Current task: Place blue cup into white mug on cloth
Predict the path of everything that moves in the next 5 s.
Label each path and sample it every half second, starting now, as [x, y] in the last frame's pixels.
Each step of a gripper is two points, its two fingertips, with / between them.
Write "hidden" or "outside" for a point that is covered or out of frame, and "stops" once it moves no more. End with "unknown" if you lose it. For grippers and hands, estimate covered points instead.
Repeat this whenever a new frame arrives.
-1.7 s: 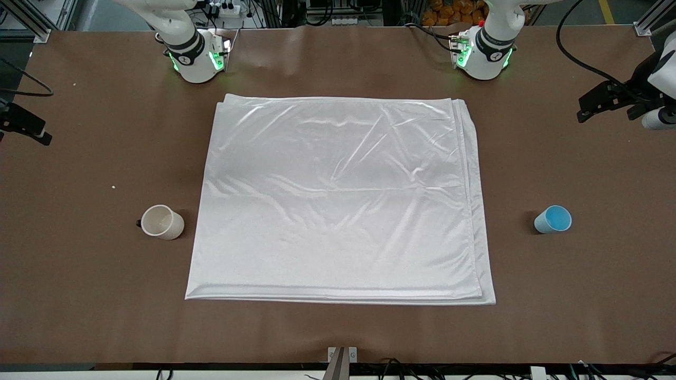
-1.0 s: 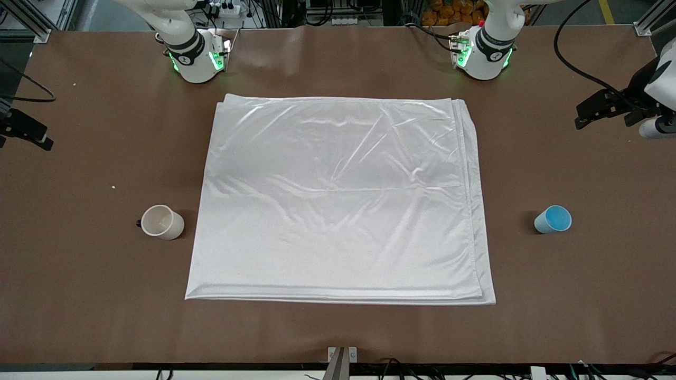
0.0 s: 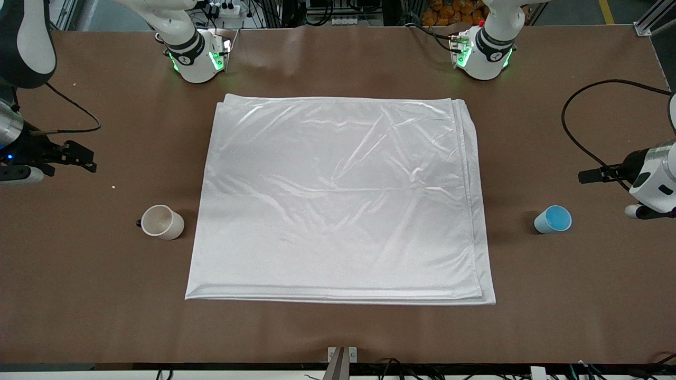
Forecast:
white mug: [162, 222] [162, 222] [162, 222] [162, 222] [162, 222] [162, 222] [162, 222] [161, 222] [163, 224] [189, 221] [239, 210]
blue cup: [552, 220] [552, 220] [552, 220] [552, 220] [552, 220] [557, 217] [560, 215] [565, 214] [569, 212] [554, 212] [526, 207]
robot's left gripper: [581, 179]/[619, 173] [576, 196]/[610, 192] [566, 207]/[599, 204] [558, 214]/[590, 212] [560, 216]/[578, 215] [570, 217]/[572, 217] [575, 218]/[577, 218] [576, 214]/[578, 214] [586, 213]/[588, 213] [571, 214]/[573, 214] [547, 214]/[549, 214]
robot's right gripper: [55, 172]/[93, 169] [74, 191]/[109, 176] [91, 204]/[118, 181] [111, 216]/[129, 189] [123, 225]/[135, 197] [128, 231]/[138, 204] [137, 231]/[143, 204] [142, 226]/[144, 214] [138, 229]/[139, 224] [167, 228]/[168, 222] [227, 219]/[228, 213]

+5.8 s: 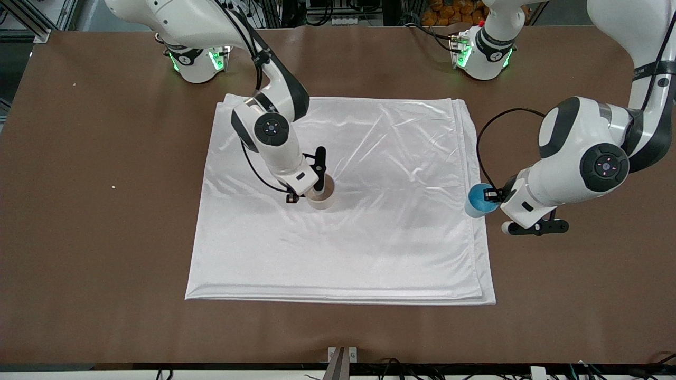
white mug: [320, 191] [327, 192] [333, 193] stops
blue cup: [482, 199] [455, 192] [429, 184] [408, 177] [389, 173] [368, 170] [345, 169] [337, 173] [336, 180] [338, 187] [338, 190]
robot's left gripper: [493, 199]/[495, 199] [456, 189]/[458, 188] [438, 183]/[440, 182] [422, 176]/[423, 175] [401, 170]/[402, 169] [378, 169]/[379, 169] [354, 167]/[356, 166] [347, 171]/[348, 171] [345, 176]/[347, 175] [351, 183]/[353, 183] [348, 183]/[350, 182]
robot's right gripper: [297, 194]/[297, 189] [312, 196]/[313, 190] [313, 195]/[314, 190] [312, 204]/[314, 188] [292, 206]/[297, 185] [250, 209]/[261, 179] [174, 202]/[196, 171] [111, 203]/[142, 173] [68, 204]/[105, 176] [64, 203]/[103, 176] [62, 198]/[102, 174]

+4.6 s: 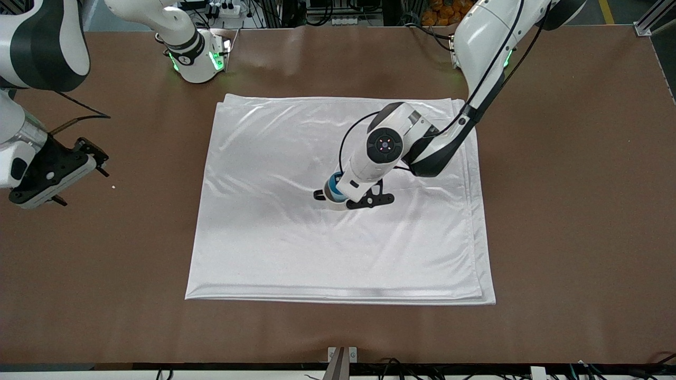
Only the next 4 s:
robot's left gripper: [350, 183]/[352, 183] [346, 183]/[353, 183] [350, 197]/[377, 192] [443, 227]/[475, 222] [514, 234]/[547, 231] [546, 211]/[582, 208] [579, 165]/[622, 163] [573, 137]/[618, 137] [572, 137]/[617, 137]
robot's right gripper: [65, 201]/[104, 175] [63, 198]/[104, 175] [65, 189]/[108, 174] [45, 166]/[90, 161] [23, 147]/[68, 147] [20, 145]/[66, 146] [21, 144]/[66, 145] [18, 144]/[64, 146] [13, 144]/[59, 146]

